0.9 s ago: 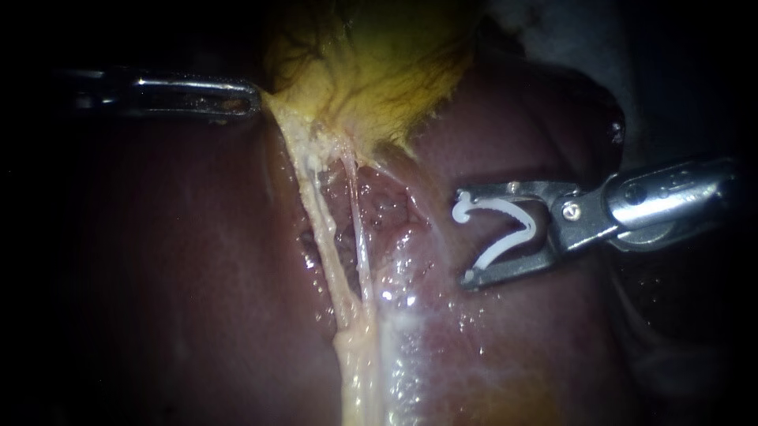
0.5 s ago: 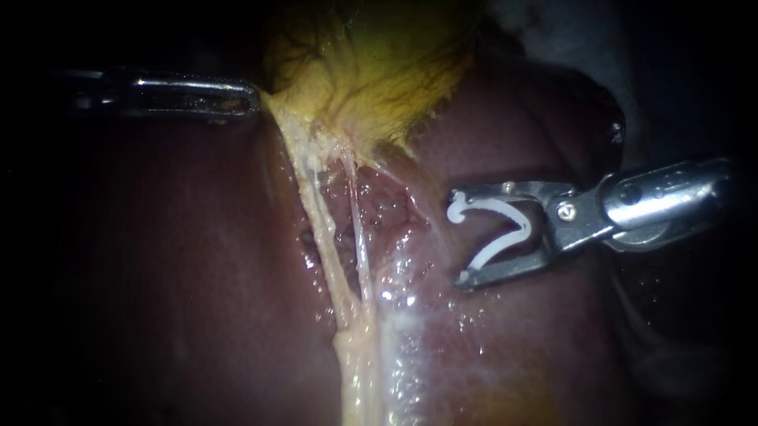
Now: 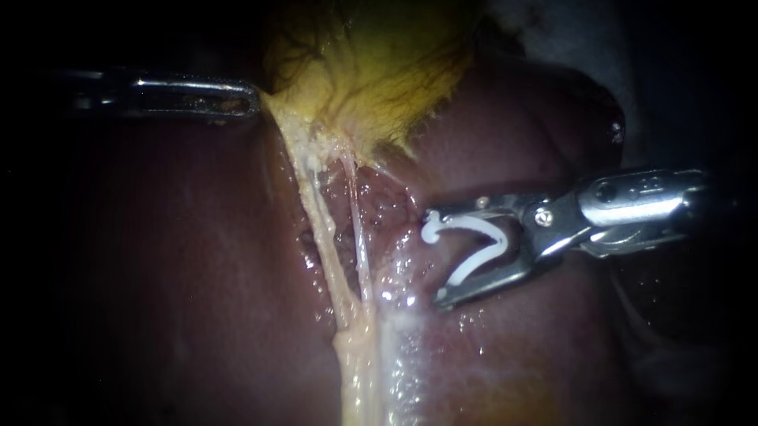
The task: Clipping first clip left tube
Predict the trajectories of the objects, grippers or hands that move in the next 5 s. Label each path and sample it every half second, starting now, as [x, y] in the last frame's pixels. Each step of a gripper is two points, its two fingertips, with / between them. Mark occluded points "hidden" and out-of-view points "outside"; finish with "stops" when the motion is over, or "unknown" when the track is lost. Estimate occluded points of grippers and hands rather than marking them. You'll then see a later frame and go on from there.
white surgical clip: [464, 246] [424, 270] [389, 282] [380, 281] [375, 280] [370, 279] [356, 296] [340, 317] [330, 327] [326, 330] [323, 333]
right gripper: [425, 214]/[435, 306] [386, 241]/[397, 324] [353, 258]/[365, 335] [346, 262]/[355, 330] [343, 260]/[349, 326] [339, 257]/[342, 324] [321, 277]/[334, 340] [299, 301]/[325, 361] [288, 316]/[315, 368] [285, 325]/[306, 366] [282, 334]/[296, 364]

